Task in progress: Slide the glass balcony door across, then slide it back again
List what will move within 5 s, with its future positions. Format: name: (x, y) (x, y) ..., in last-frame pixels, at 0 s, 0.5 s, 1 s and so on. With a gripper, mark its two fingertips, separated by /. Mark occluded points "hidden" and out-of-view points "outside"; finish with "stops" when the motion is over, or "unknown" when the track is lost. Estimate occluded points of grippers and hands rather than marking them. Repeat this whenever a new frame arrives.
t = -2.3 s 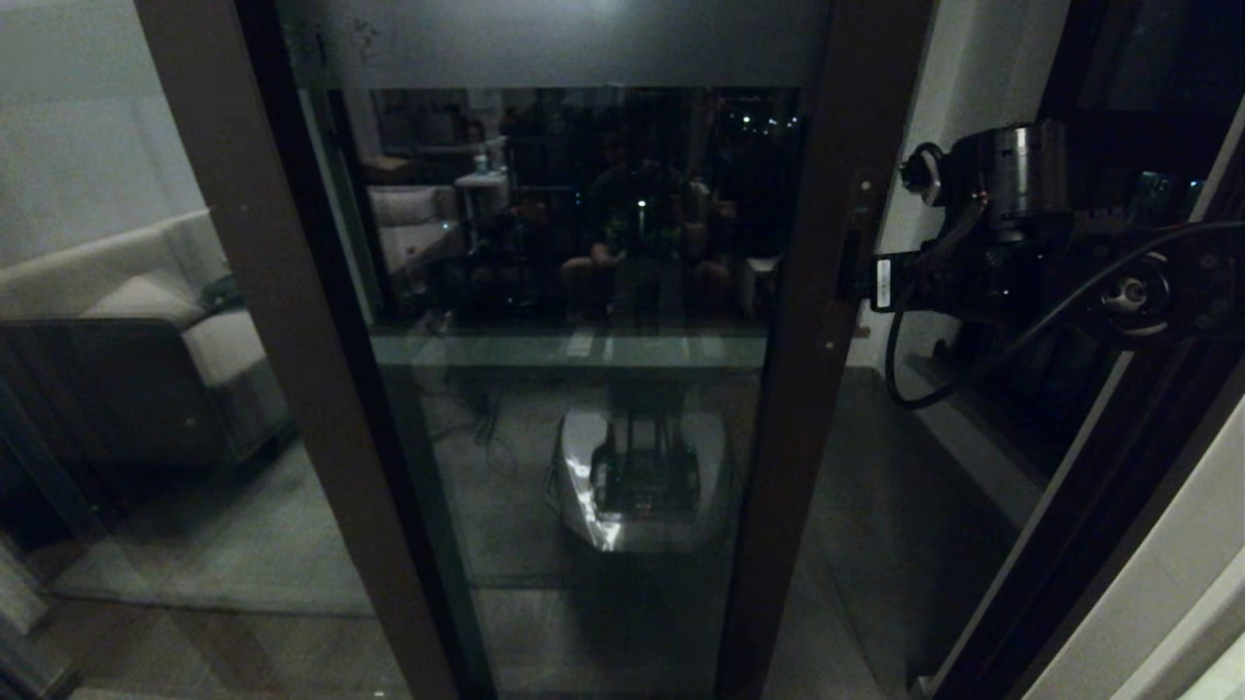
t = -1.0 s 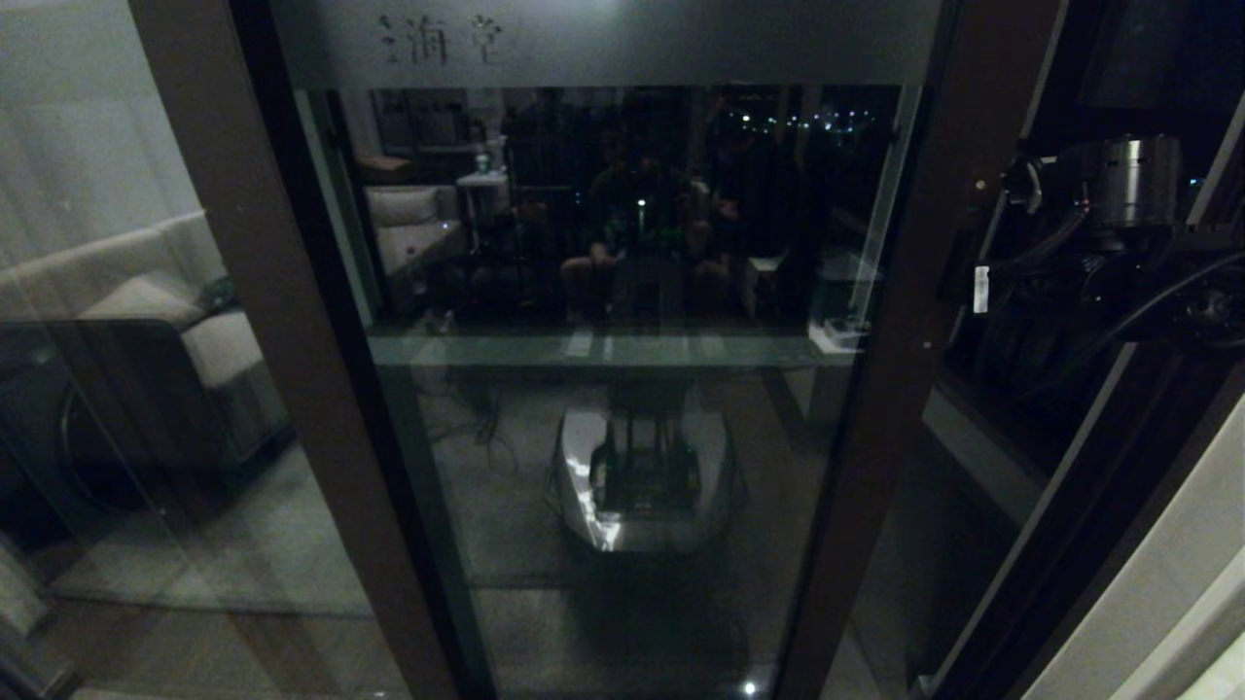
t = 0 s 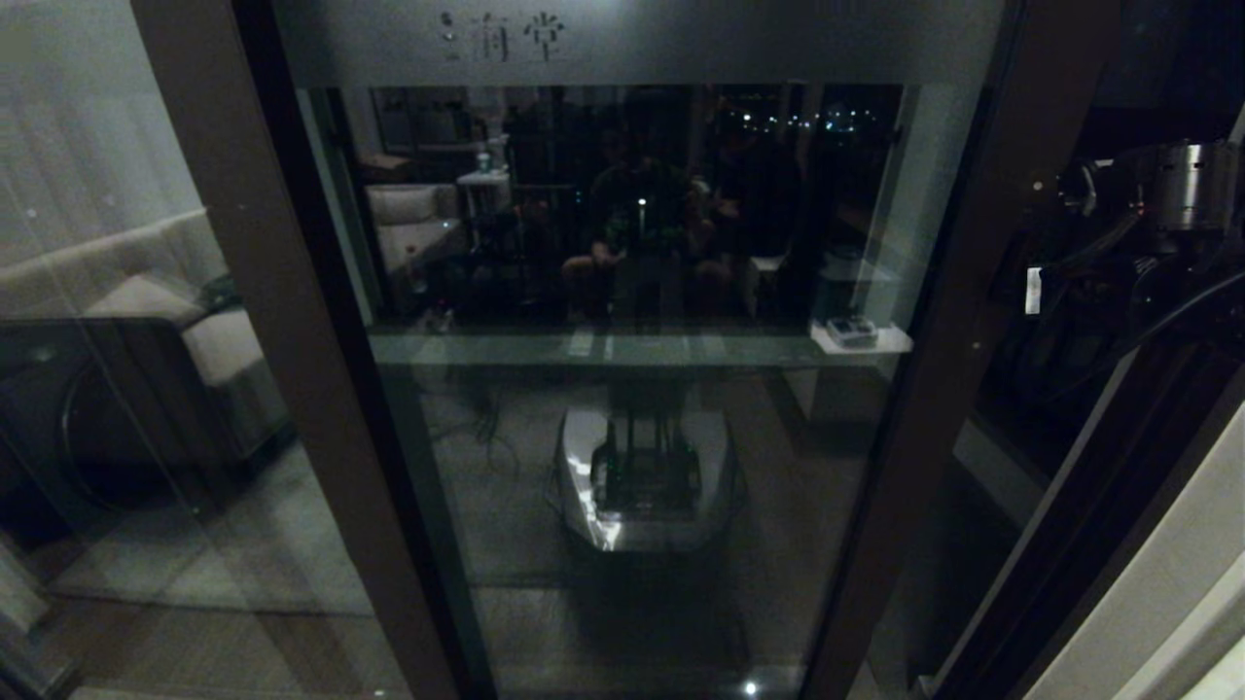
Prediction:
dark-framed glass sliding door: (607, 334) (629, 334) (642, 334) (646, 334) (646, 334) (647, 334) (647, 334) (652, 334) (666, 334) (686, 334) (693, 334)
robot's right gripper: (1053, 273)/(1057, 273) (1087, 269)/(1091, 269) (1125, 262)/(1130, 262) (1142, 269)/(1147, 269) (1119, 254)/(1124, 253) (1098, 257)/(1102, 257) (1101, 268)/(1105, 267) (1116, 273)/(1120, 273) (1139, 272)/(1144, 272) (1162, 268)/(1166, 268) (1179, 264)/(1184, 263)

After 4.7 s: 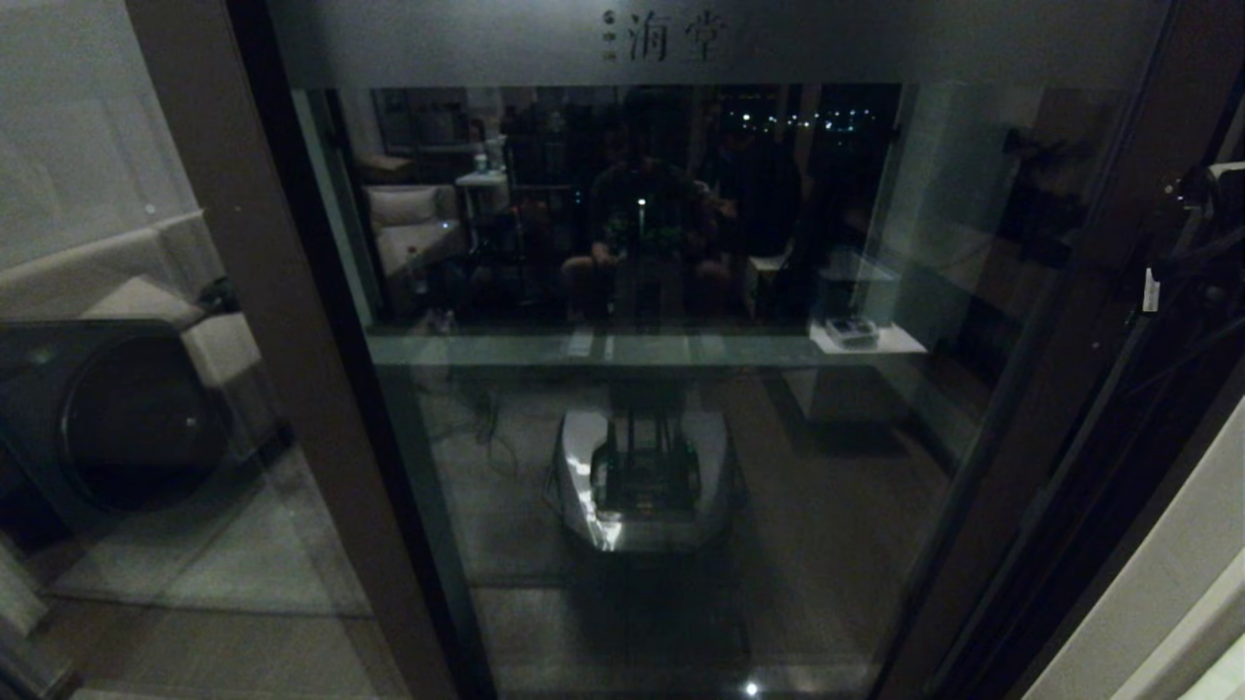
dark-framed glass sliding door: (693, 334) (694, 334) (698, 334) (706, 334) (711, 334) stops
robot's right gripper: (1171, 264)/(1176, 264) (1183, 266)/(1187, 266) (1197, 270)/(1202, 270) (1209, 275)/(1214, 275) (1222, 274)/(1227, 273) (1224, 276)/(1229, 276) (1239, 263)/(1243, 263) (1231, 274)/(1236, 274) (1226, 277)/(1231, 277) (1197, 283)/(1202, 283) (1168, 284)/(1173, 284)

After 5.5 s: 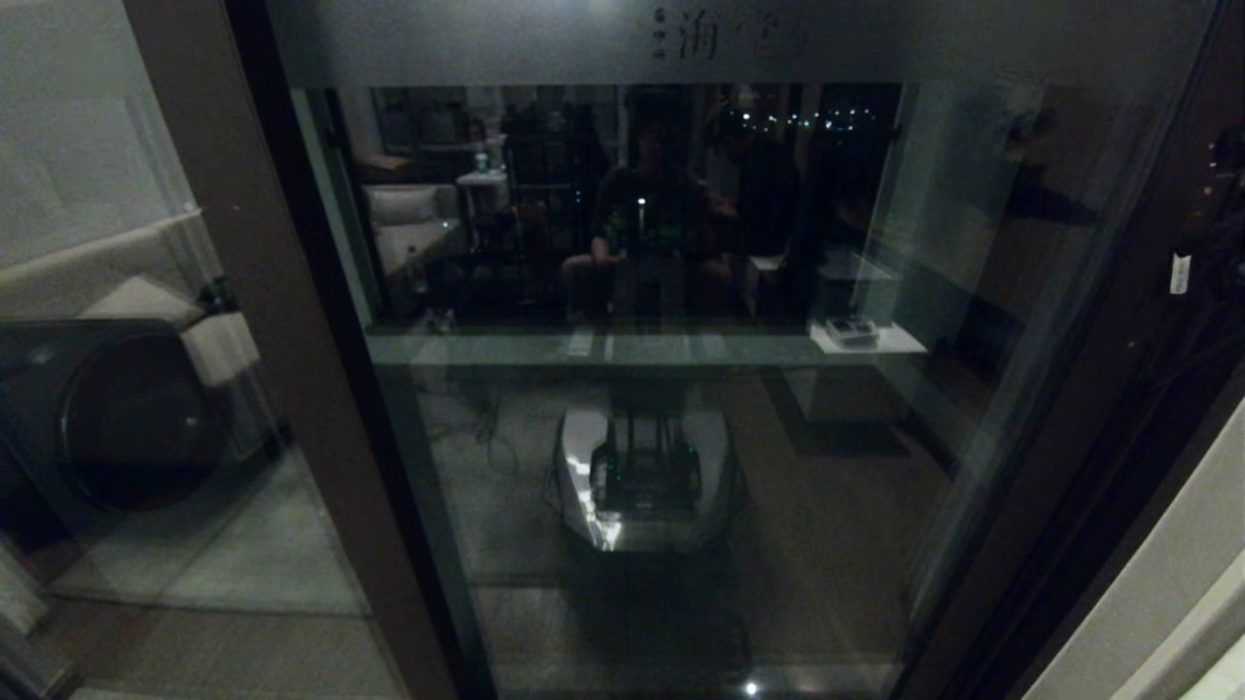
dark-framed glass sliding door: (718, 334) (718, 334) (718, 334) (718, 334) (718, 334) (718, 334) (720, 334) (729, 334) (743, 334) stops
robot's right gripper: (1214, 247)/(1220, 247) (1227, 264)/(1232, 263) (1189, 249)/(1194, 249) (1161, 248)/(1165, 248) (1138, 262)/(1142, 262) (1136, 264)/(1140, 264) (1142, 266)/(1146, 266) (1155, 264)/(1159, 265) (1159, 266)/(1163, 266) (1163, 269)/(1167, 269) (1154, 251)/(1158, 252)

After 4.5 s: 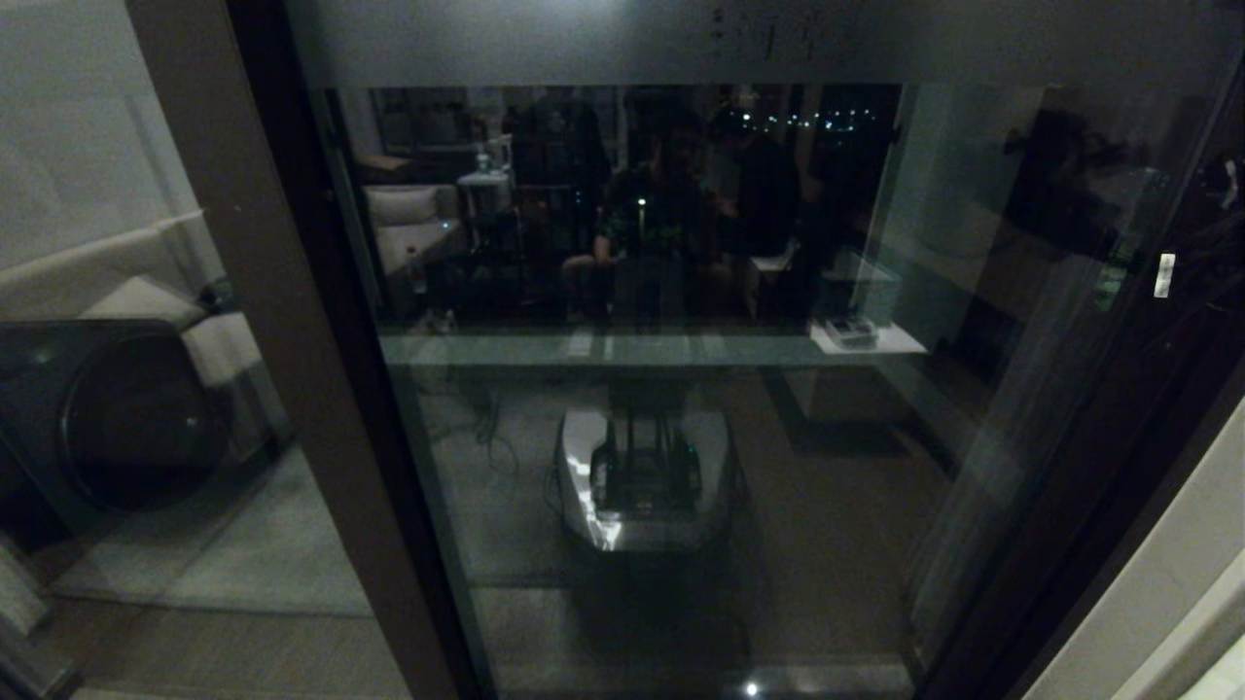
robot's right gripper: (1161, 270)/(1165, 270) (1155, 252)/(1159, 253) (1163, 240)/(1167, 241) (1151, 231)/(1155, 232) (1186, 195)/(1190, 196) (1242, 51)/(1243, 51) (1193, 77)/(1196, 77) (1162, 87)/(1165, 88) (1148, 138)/(1151, 138) (1156, 129)/(1159, 130) outside

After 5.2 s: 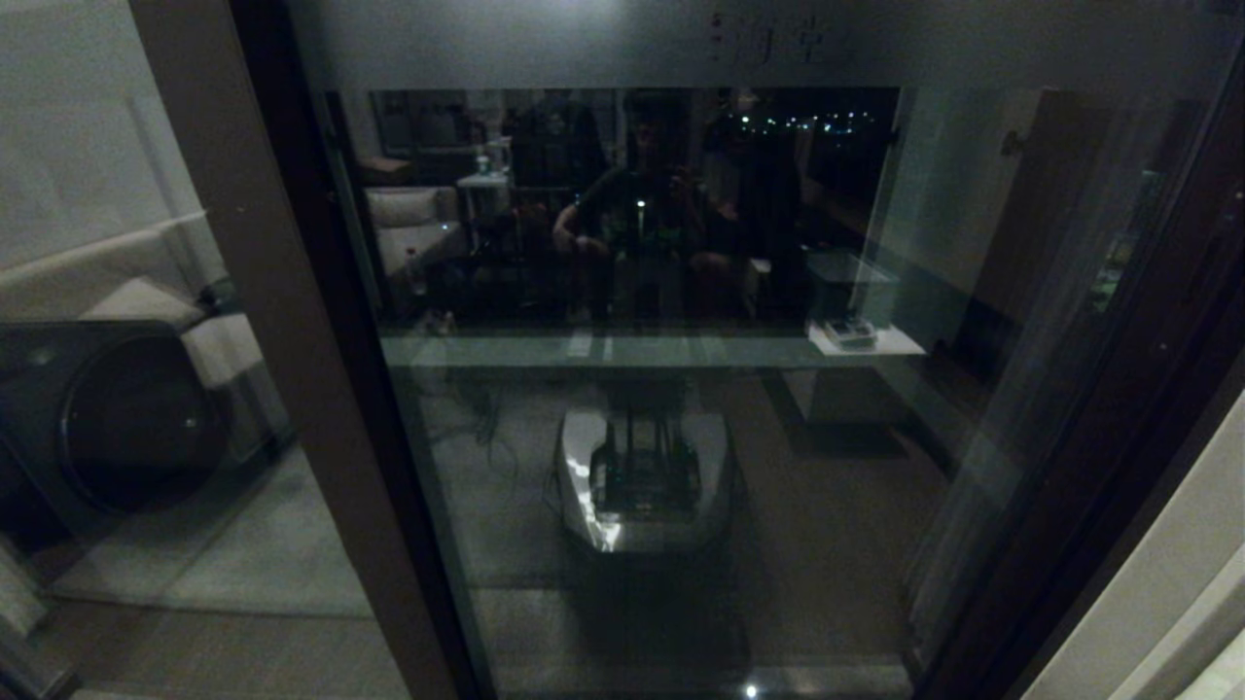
robot's right gripper: outside outside (1221, 21)/(1222, 23) (1067, 161)/(1068, 163) (1036, 212)/(1037, 213) (1124, 177)/(1126, 178) (1170, 197)/(1173, 198) (1220, 199)/(1223, 199) (1195, 234)/(1197, 234) (1162, 256)/(1164, 257) (1138, 257)/(1140, 257)

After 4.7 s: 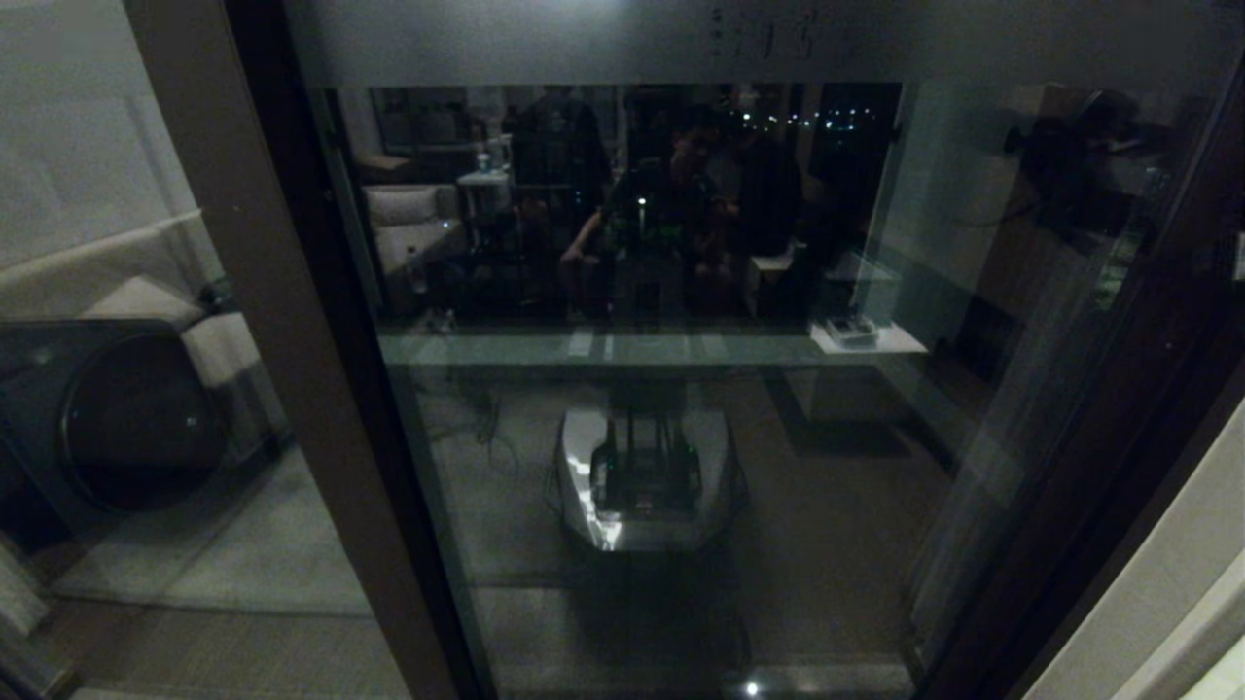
dark-framed glass sliding door: (749, 334) (749, 334) (749, 334) (749, 334) (749, 334) (747, 334) (741, 334) (730, 334) (715, 334) (697, 334) (681, 334)
robot's right gripper: (1145, 256)/(1148, 257) (1137, 259)/(1139, 259) (1139, 255)/(1141, 255) (1122, 252)/(1125, 252) (1106, 255)/(1109, 255) (1093, 256)/(1095, 256) (1081, 257)/(1084, 257) (1069, 260)/(1072, 261) (1052, 263)/(1054, 263) (1030, 258)/(1032, 259) (1010, 264)/(1012, 264)

